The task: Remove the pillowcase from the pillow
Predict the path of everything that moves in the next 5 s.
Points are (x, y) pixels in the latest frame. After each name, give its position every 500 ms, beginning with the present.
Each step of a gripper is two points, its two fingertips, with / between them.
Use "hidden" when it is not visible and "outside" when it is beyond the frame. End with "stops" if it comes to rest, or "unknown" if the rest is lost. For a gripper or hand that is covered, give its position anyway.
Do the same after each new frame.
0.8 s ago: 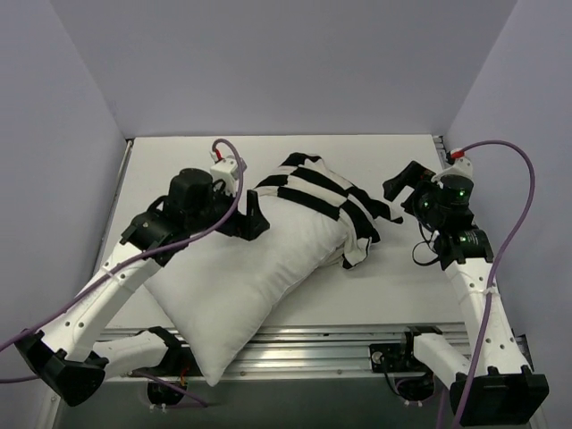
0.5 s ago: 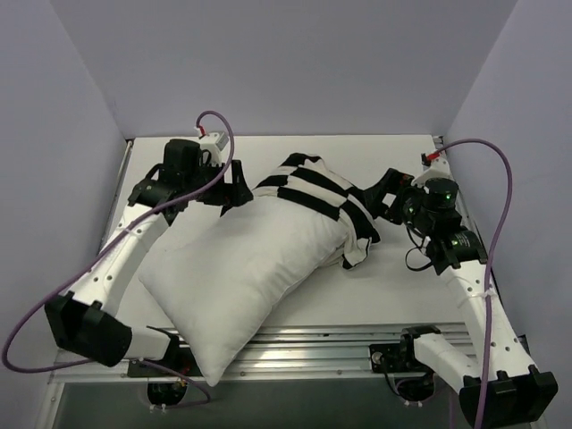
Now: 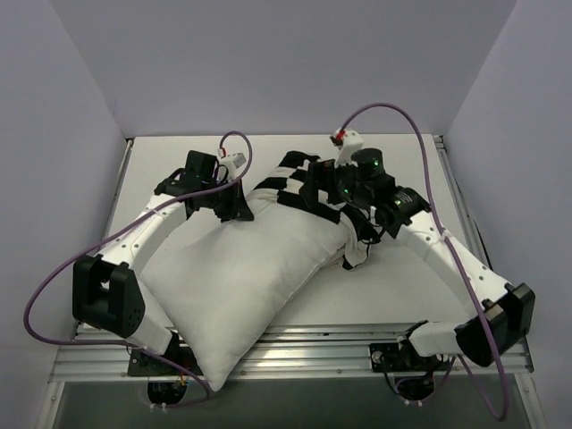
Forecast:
white pillow: (249, 266) (246, 272) (243, 277) (240, 262) (208, 236) (196, 211) (194, 225) (192, 243) stops
black and white checkered pillowcase: (327, 203) (327, 212) (327, 218) (351, 212) (400, 208) (416, 152) (385, 195) (355, 249) stops
robot's left gripper: (253, 217)/(253, 217) (255, 221)/(255, 221) (249, 220)/(249, 220) (235, 217)/(235, 217) (193, 213)/(193, 213) (201, 175)/(201, 175) (181, 174)/(182, 173) (168, 205)/(191, 197) (128, 181)/(165, 173) (21, 220)/(76, 206) outside/(53, 243)
robot's right gripper: (300, 191)/(329, 183) (263, 185)/(288, 170) (280, 193)/(280, 193) (366, 162)/(366, 162) (443, 159)/(443, 159) (449, 82)/(449, 82) (350, 189)/(350, 189) (322, 269)/(340, 269) (350, 178)/(387, 182) (477, 176)/(523, 194) (502, 201)/(550, 220)

